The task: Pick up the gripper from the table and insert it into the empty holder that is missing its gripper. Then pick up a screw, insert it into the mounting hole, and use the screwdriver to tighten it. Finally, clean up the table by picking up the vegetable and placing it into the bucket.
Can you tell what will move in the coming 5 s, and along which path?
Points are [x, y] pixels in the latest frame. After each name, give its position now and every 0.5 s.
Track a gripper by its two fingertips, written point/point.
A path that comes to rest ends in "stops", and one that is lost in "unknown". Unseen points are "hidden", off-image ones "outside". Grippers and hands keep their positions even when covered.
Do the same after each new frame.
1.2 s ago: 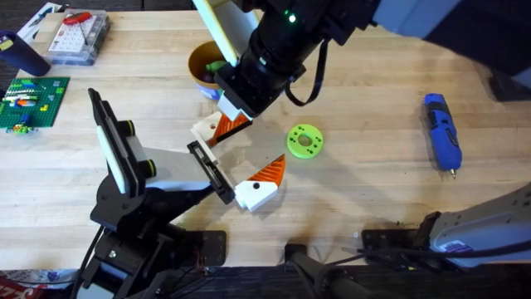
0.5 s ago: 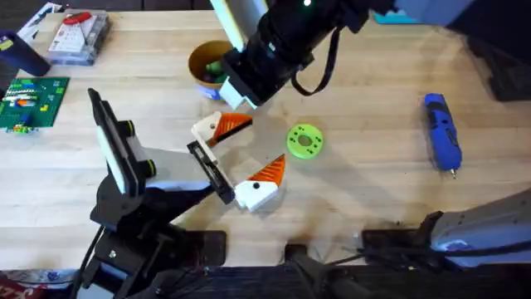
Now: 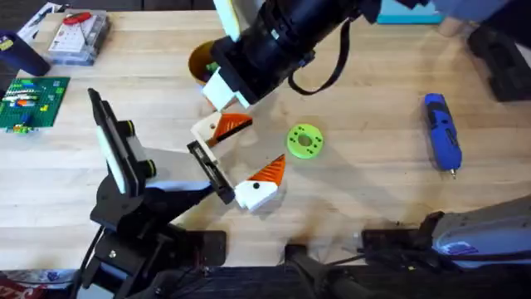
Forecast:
small black screw: hidden [216, 114] [214, 124] hidden hidden hidden hidden hidden hidden [212, 125] [212, 126]
right gripper: [226, 109]/[222, 105] [219, 113]/[216, 110] [217, 124]/[214, 120] [217, 128]/[213, 124] [217, 130]/[213, 126] [217, 130]/[213, 126] [217, 130]/[213, 126] [217, 130]/[214, 126] [216, 130]/[213, 126] [215, 127]/[211, 124] [214, 126]/[211, 122]

